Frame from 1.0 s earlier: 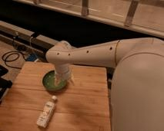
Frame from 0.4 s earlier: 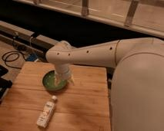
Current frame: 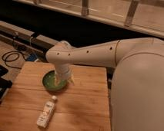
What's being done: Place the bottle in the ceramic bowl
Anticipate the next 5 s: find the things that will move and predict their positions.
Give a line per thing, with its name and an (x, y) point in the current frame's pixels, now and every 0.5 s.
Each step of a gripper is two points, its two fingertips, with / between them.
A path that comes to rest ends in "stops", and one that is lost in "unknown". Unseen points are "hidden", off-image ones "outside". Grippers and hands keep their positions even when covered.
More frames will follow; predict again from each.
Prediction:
robot's right gripper: (58, 86)/(74, 85) (58, 86)/(74, 85) (57, 86)/(73, 85) (57, 86)/(74, 85) (57, 86)/(73, 85) (51, 88)/(67, 85) (41, 90)/(57, 87) (43, 100)/(59, 95) (43, 101)/(59, 96) (45, 109)/(61, 105) (42, 113)/(58, 110)

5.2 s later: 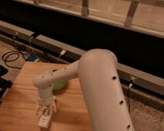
white plastic bottle: (47, 114) (46, 114) (49, 109) (52, 104) (55, 89) (56, 84) (58, 86) (58, 86) (52, 79) (51, 78) (51, 78)
robot's right gripper: (38, 116)/(55, 112) (41, 117)/(54, 114) (48, 115)/(50, 115) (52, 109)/(54, 109) (56, 91)/(57, 91) (55, 82)/(57, 81) (60, 87)/(61, 87) (59, 86)/(60, 86) (51, 79)/(52, 79) (46, 80)/(56, 77) (42, 81)/(59, 75)

